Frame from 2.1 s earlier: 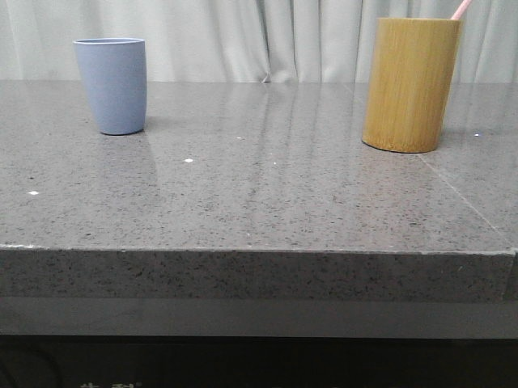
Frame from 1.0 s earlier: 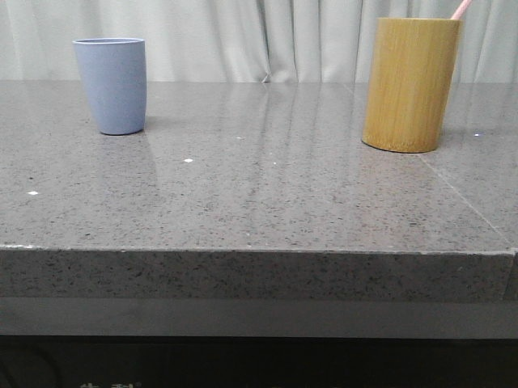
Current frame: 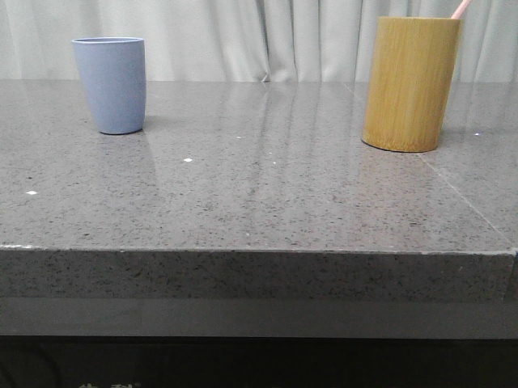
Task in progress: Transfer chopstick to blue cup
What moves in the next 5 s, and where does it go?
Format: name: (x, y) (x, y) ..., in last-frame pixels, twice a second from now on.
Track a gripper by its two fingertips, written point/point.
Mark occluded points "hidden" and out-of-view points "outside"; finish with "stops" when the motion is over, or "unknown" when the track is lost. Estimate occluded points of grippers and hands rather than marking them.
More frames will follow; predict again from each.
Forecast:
blue cup: (114, 85) (114, 85) (114, 85) (114, 85) (114, 85) (114, 85) (114, 85) (108, 79) (185, 47) (260, 47) (269, 85)
black gripper: outside outside outside outside outside (110, 37)/(172, 47) (119, 61)/(171, 70) (129, 67)/(146, 72) (210, 29)/(219, 32) (288, 21)/(299, 24) (297, 63)/(307, 67)

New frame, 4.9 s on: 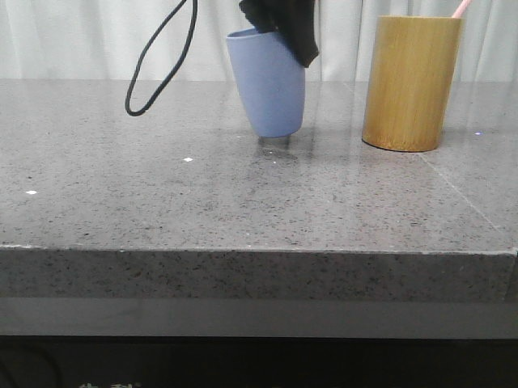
blue cup: (269, 82) (268, 93) (271, 95) stops
black gripper: (298, 62)/(308, 66) (293, 67)/(304, 71) (269, 67)/(322, 75) (268, 28)/(334, 30) outside outside outside outside outside outside outside

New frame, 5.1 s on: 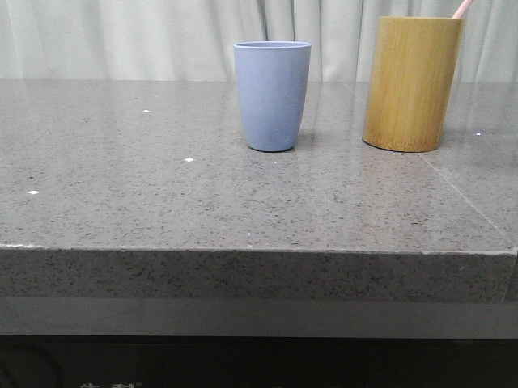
pink chopstick: (438, 44) (438, 44) (438, 44) (436, 43) (430, 35) (422, 13) (422, 4) hidden hidden (268, 10) (269, 23)

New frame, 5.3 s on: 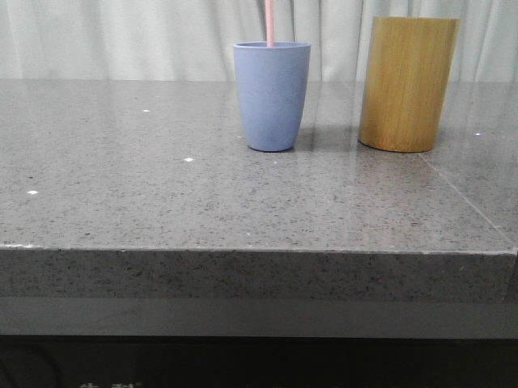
pink chopstick: (270, 31) (260, 37) (254, 40) stops

